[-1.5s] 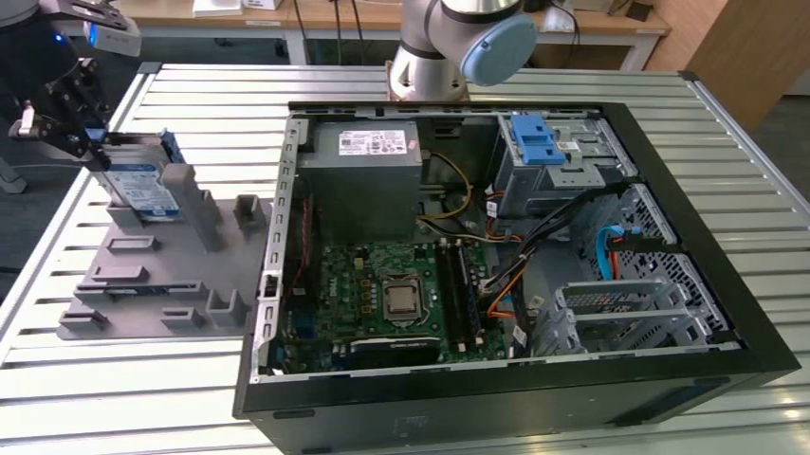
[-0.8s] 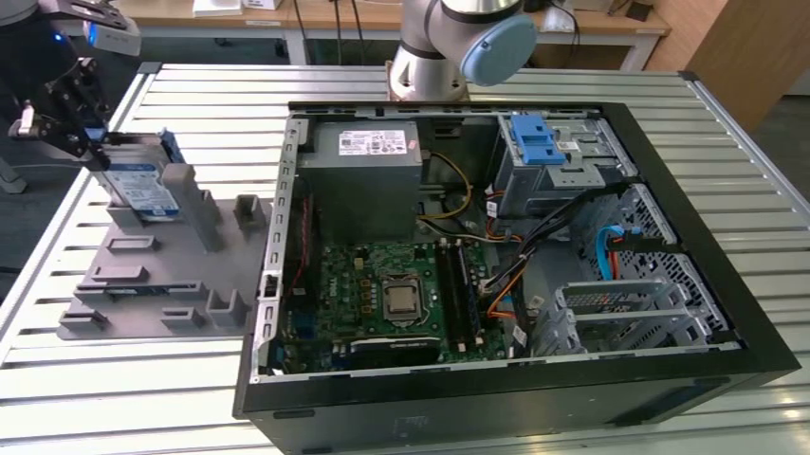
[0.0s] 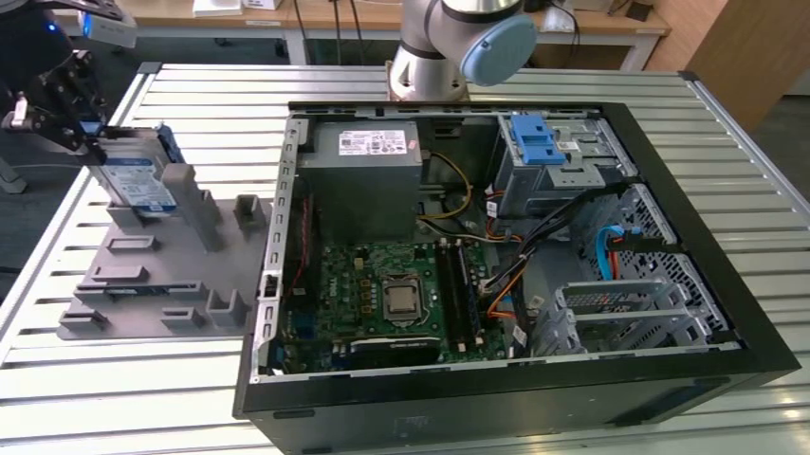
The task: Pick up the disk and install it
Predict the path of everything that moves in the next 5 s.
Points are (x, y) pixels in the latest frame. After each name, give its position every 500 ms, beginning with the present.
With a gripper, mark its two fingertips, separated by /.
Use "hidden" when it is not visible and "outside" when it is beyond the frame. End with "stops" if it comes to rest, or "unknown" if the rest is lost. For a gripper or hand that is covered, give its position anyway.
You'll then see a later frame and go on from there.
hard disk in blue caddy: (139, 172) (137, 168) (135, 164) (132, 160) (130, 156) (129, 153) (128, 152) (127, 151) stops
robot gripper: (96, 162)/(104, 147) (93, 157)/(101, 142) (90, 153)/(98, 138) (88, 149)/(95, 134) (85, 145)/(92, 129) (83, 142)/(90, 127) (81, 141)/(89, 126) (80, 139)/(88, 124) stops

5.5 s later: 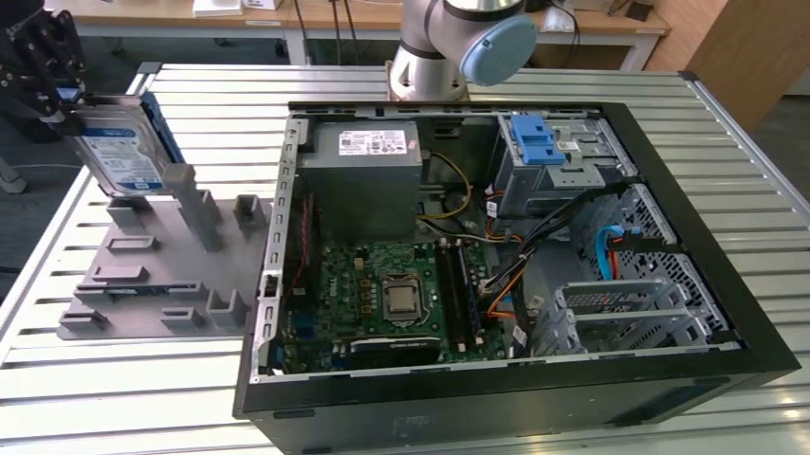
hard disk in blue caddy: (124, 144) (122, 142) (121, 138) (119, 135) (117, 130) (114, 125) (112, 120) (110, 115) (107, 111) (105, 106) (102, 101)
robot gripper: (75, 133)/(82, 118) (72, 129)/(80, 114) (69, 125)/(77, 110) (67, 121)/(75, 106) (64, 116)/(71, 101) (60, 111)/(68, 96) (56, 106)/(64, 90) (53, 100)/(60, 85) (50, 96)/(57, 80) (47, 91)/(54, 76) (42, 85)/(50, 70)

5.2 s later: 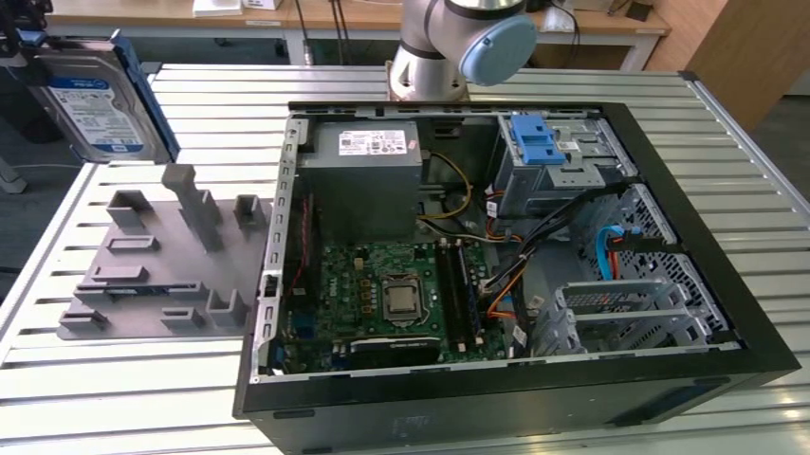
hard disk in blue caddy: (101, 99) (98, 92) (95, 86) (92, 80) (88, 71) (84, 63) (80, 54) (77, 47) (72, 37) (69, 32) (67, 28)
robot gripper: (41, 82)/(48, 67) (37, 75)/(44, 60) (32, 68)/(40, 53) (27, 61)/(34, 45) (20, 52)/(28, 36) (15, 43)/(22, 28) (9, 34)/(16, 19) (5, 25)/(12, 10) (1, 14)/(6, 2) outside outside

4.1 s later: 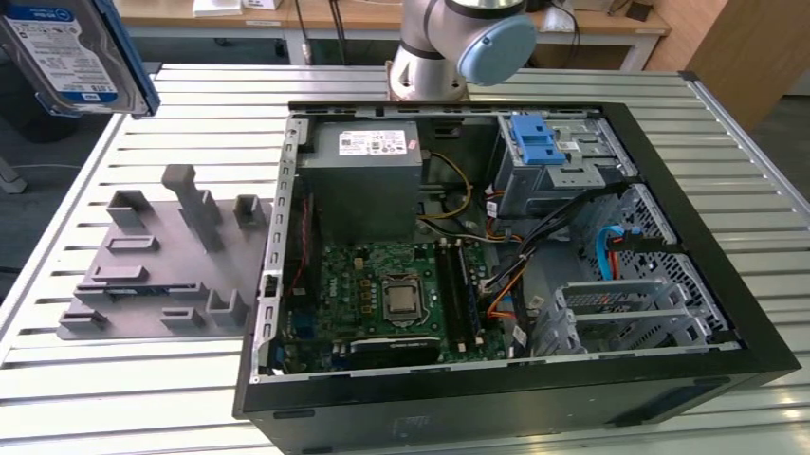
hard disk in blue caddy: (71, 35) (69, 31) (67, 27) (65, 23) (63, 19) (68, 19) (73, 19) (79, 20) (81, 21) (82, 23) (88, 23)

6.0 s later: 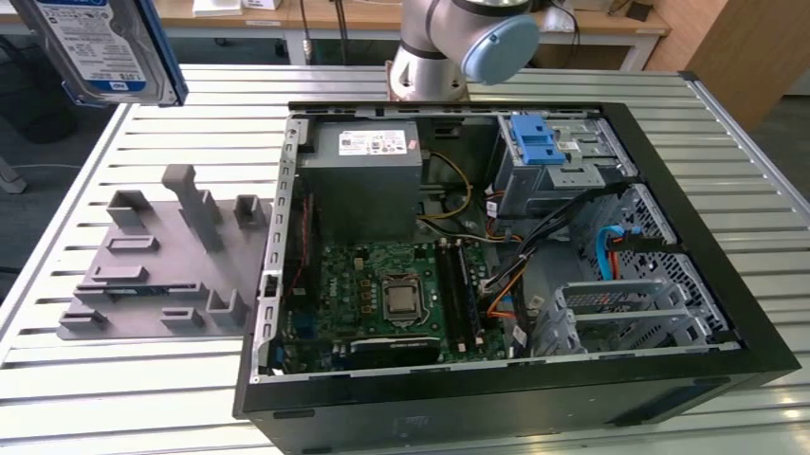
hard disk in blue caddy: (100, 23) (118, 23) (133, 24) (152, 24) (171, 24) (188, 24) (201, 25) (205, 29) (207, 34) (209, 40) (212, 45)

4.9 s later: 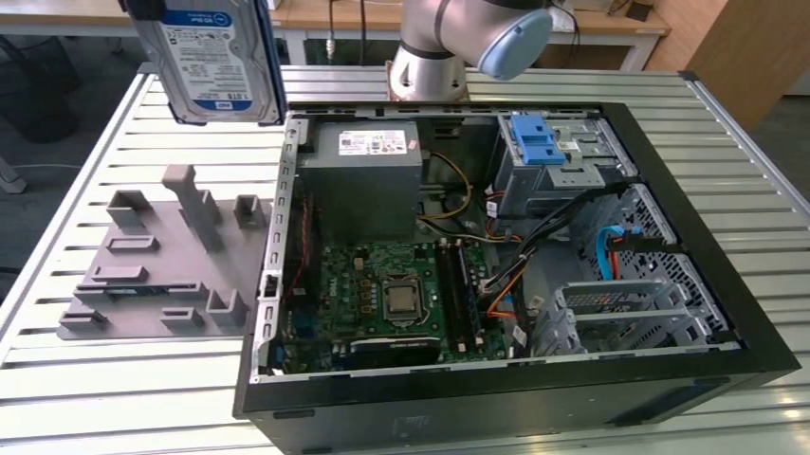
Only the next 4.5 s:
hard disk in blue caddy: (210, 44) (220, 47) (234, 49) (251, 50) (264, 53) (273, 56) (283, 60) (292, 63) (304, 66) (311, 67)
robot gripper: (149, 18)/(154, 3) (160, 21)/(165, 6) (174, 23)/(179, 8) (194, 25)/(199, 10) (209, 27)/(214, 12) (219, 31)/(224, 16) (230, 34)/(234, 19) (240, 38)/(244, 23) (252, 40)/(256, 25) (259, 42)/(263, 27)

